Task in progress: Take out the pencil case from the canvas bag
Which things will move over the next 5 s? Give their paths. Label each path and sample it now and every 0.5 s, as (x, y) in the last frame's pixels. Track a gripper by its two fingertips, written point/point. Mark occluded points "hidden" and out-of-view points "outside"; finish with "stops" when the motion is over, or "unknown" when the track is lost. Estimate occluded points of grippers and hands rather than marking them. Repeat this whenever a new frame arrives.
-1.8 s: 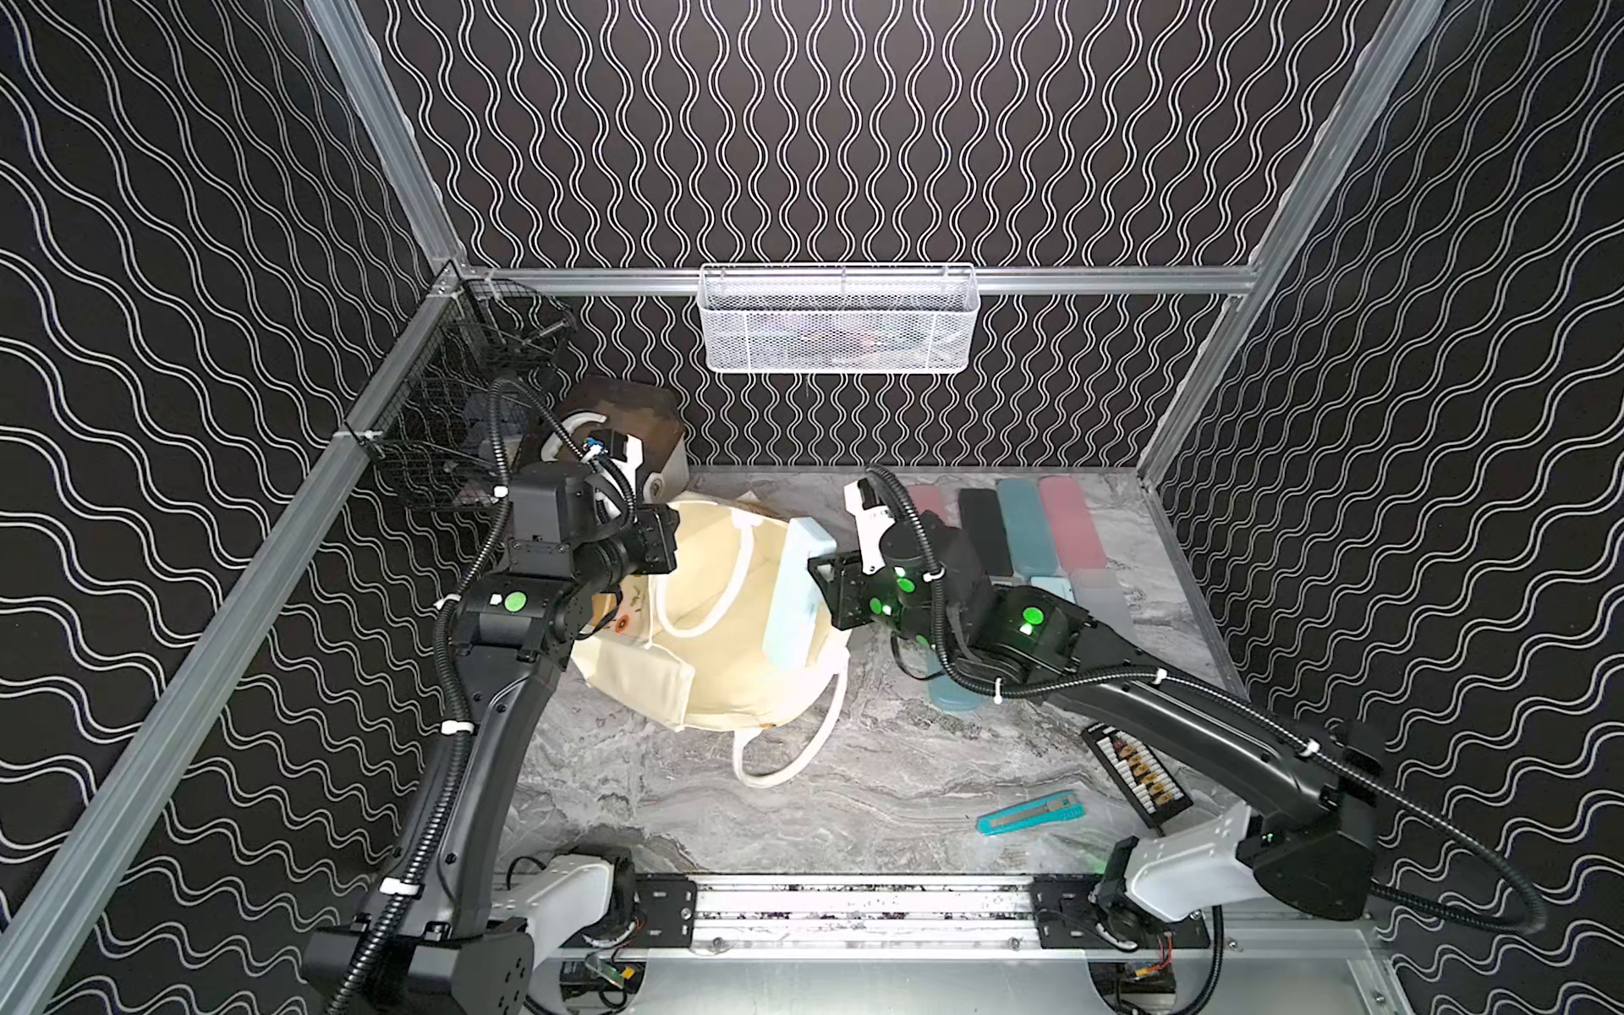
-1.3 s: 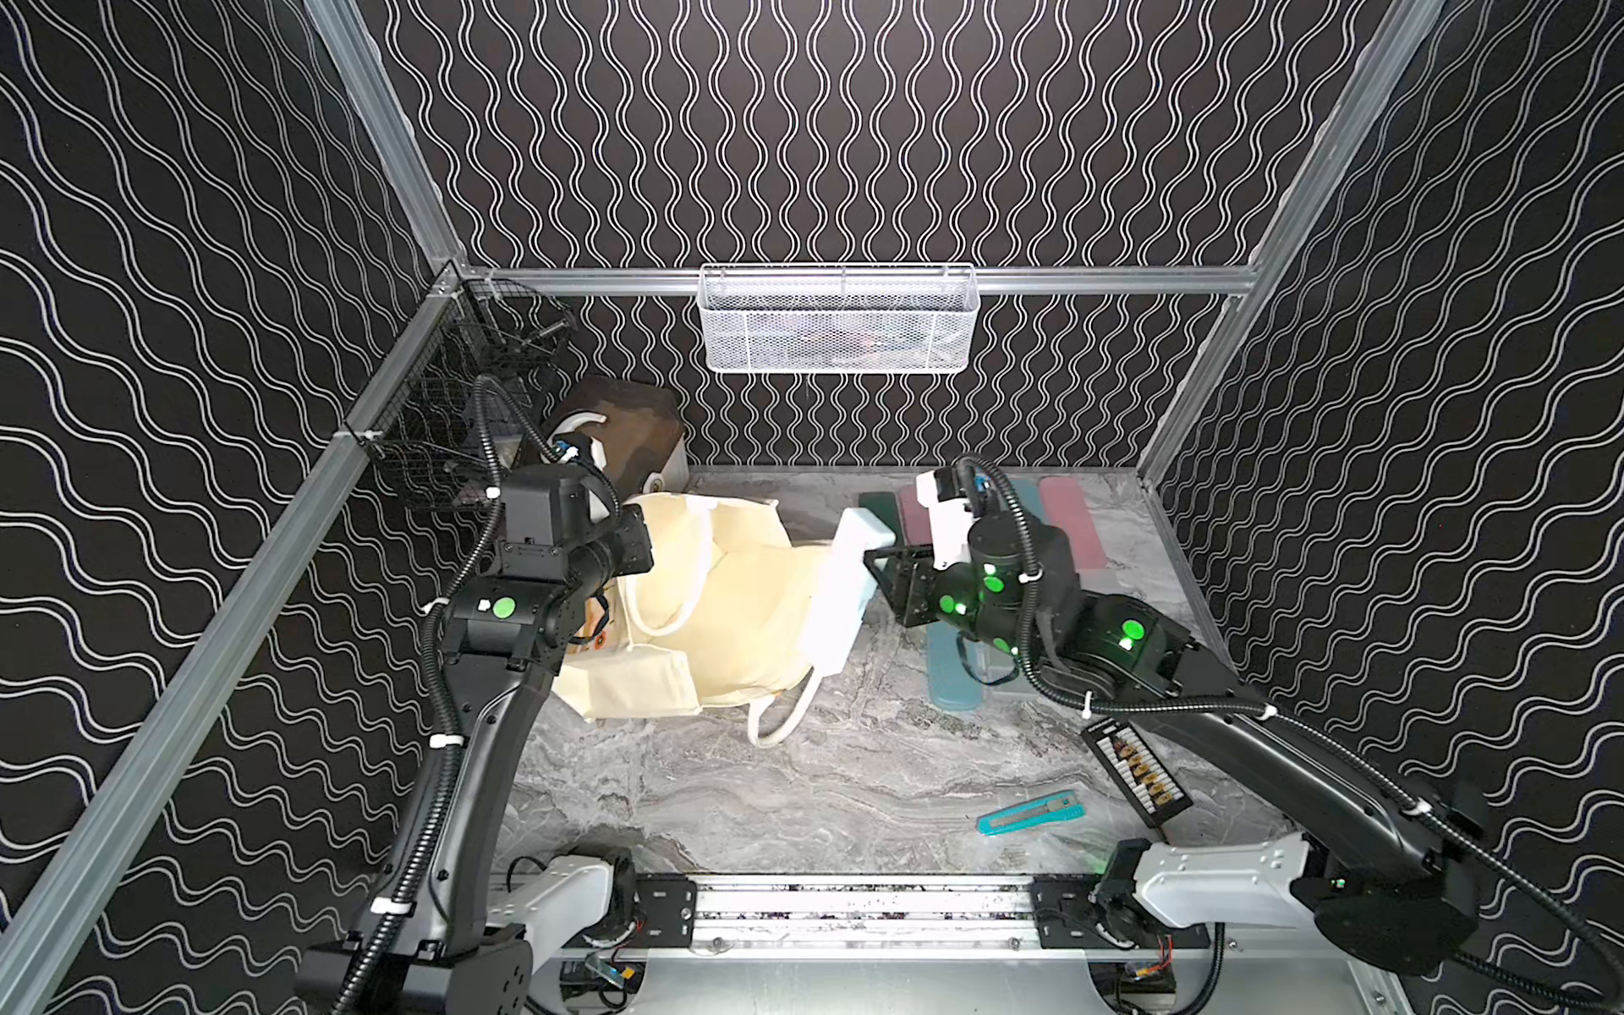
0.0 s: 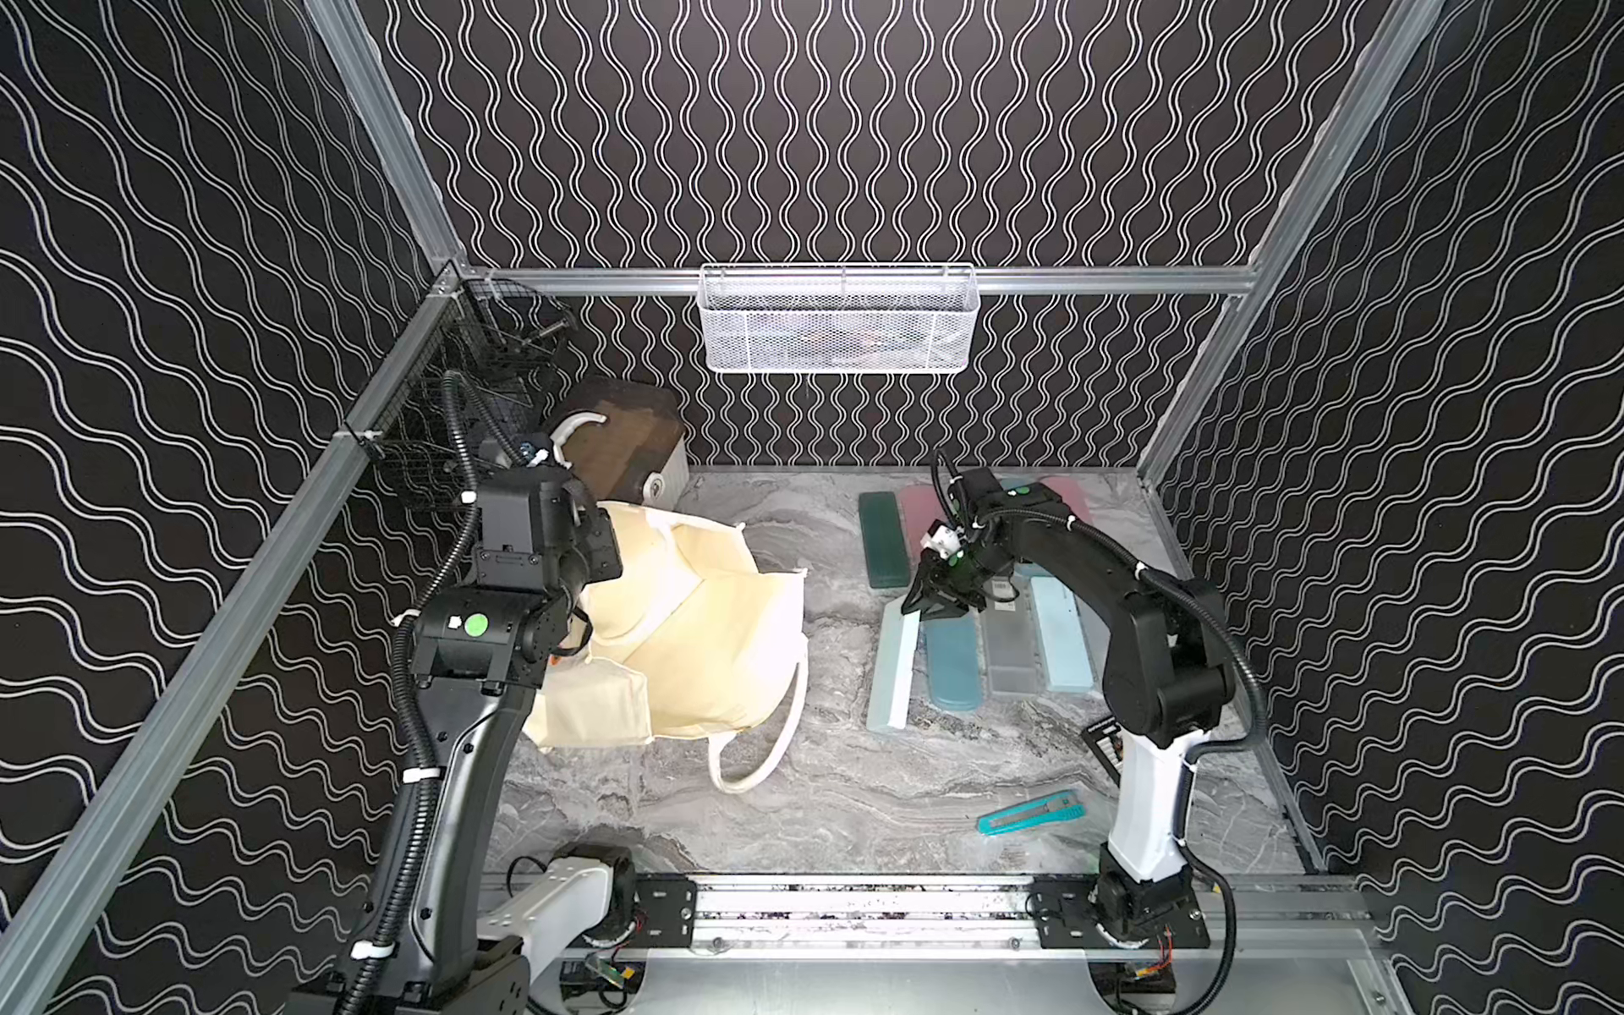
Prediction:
cream canvas bag: (672, 634) (681, 625) (687, 612) (682, 599) (678, 597) (678, 599) (678, 601) (679, 600) (700, 581) (715, 569) (719, 565)
left gripper: (614, 535)/(614, 548) (629, 532)/(629, 545) (635, 521)/(635, 534) (628, 503)/(628, 516) (622, 498)/(622, 511) (622, 500)/(622, 512) (624, 505)/(624, 517) (625, 500)/(625, 513) (654, 486)/(654, 498) (680, 477)/(680, 490) (691, 475)/(691, 487)
right gripper: (903, 609)/(919, 617) (892, 611)/(910, 620) (894, 616)/(920, 626) (875, 647)/(907, 650) (854, 677)/(887, 677) (857, 675)/(890, 675) (872, 651)/(905, 654) (883, 624)/(912, 631) (891, 592)/(912, 610) (867, 591)/(887, 614) (838, 603)/(855, 622)

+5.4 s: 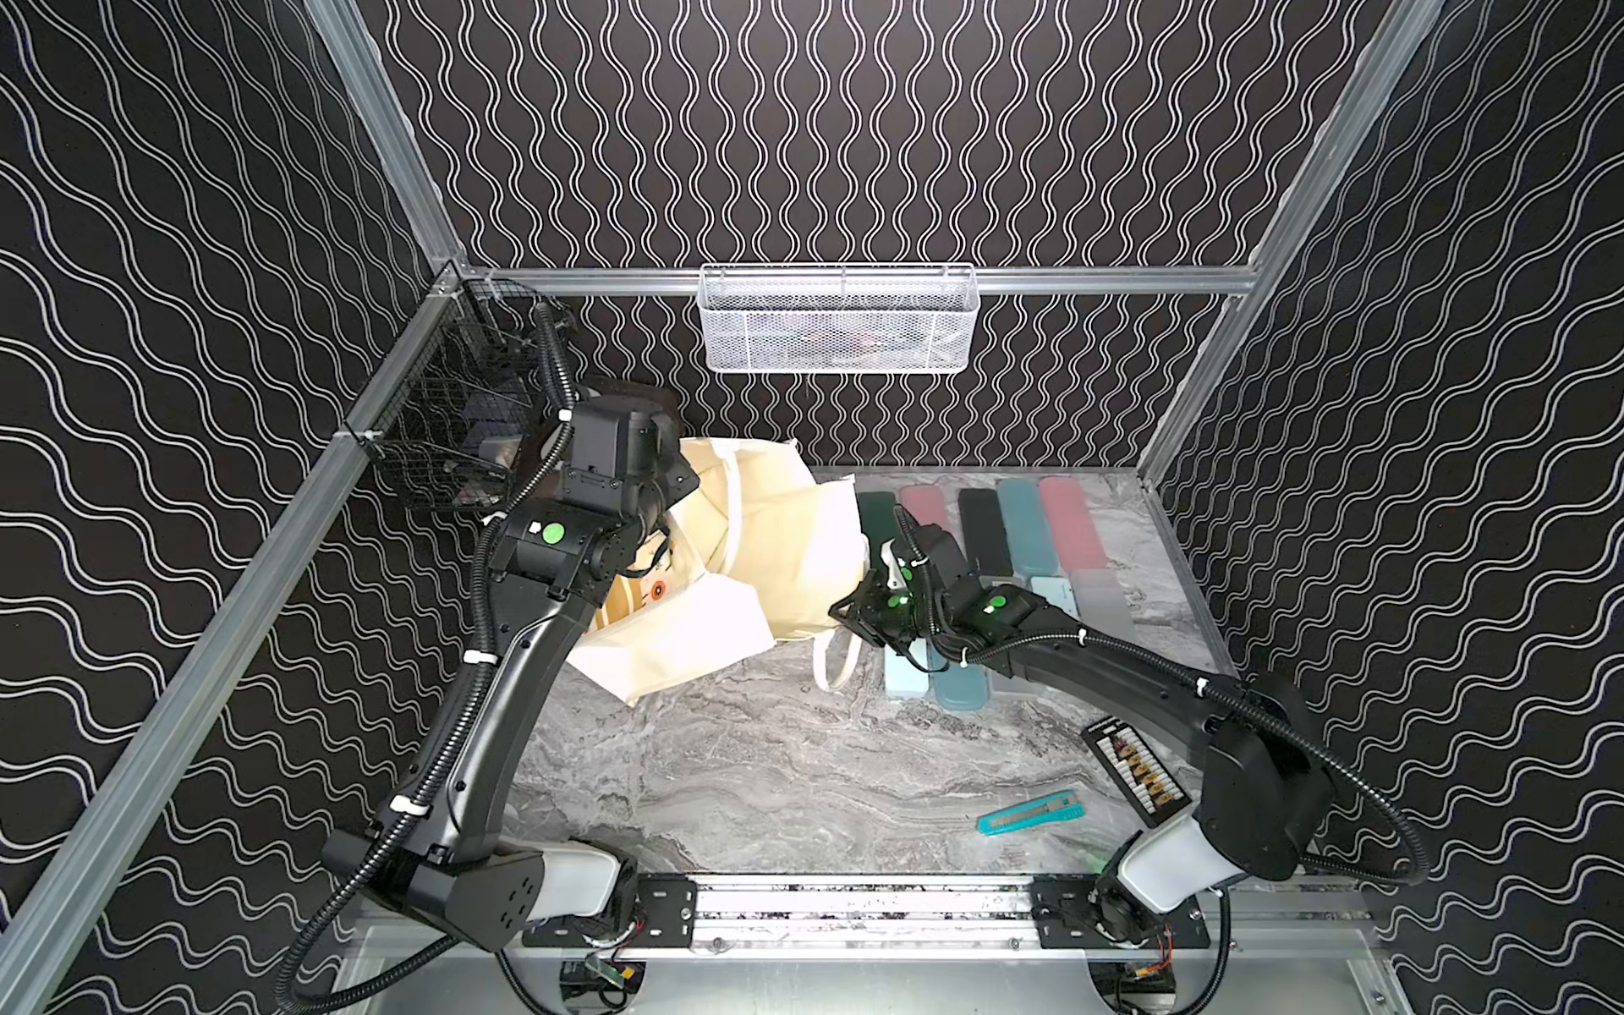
cream canvas bag: (723, 563) (748, 536) (768, 533) (771, 538) (763, 543) stops
left gripper: (693, 475)/(693, 487) (686, 473)/(686, 486) (689, 504)/(689, 517) (698, 520)/(698, 533) (685, 510)/(690, 536) (672, 499)/(682, 540) (656, 579)/(668, 623) (659, 621)/(672, 660) (671, 625)/(684, 660) (685, 627)/(698, 660) (692, 623)/(705, 656)
right gripper: (830, 612)/(843, 622) (848, 558)/(858, 568) (854, 512)/(864, 523) (853, 500)/(863, 510) (862, 487)/(878, 503) (871, 475)/(893, 496) (949, 540)/(960, 566) (1025, 582)/(1027, 608) (1056, 592)/(1054, 620) (1061, 606)/(1056, 634) (1053, 612)/(1047, 643)

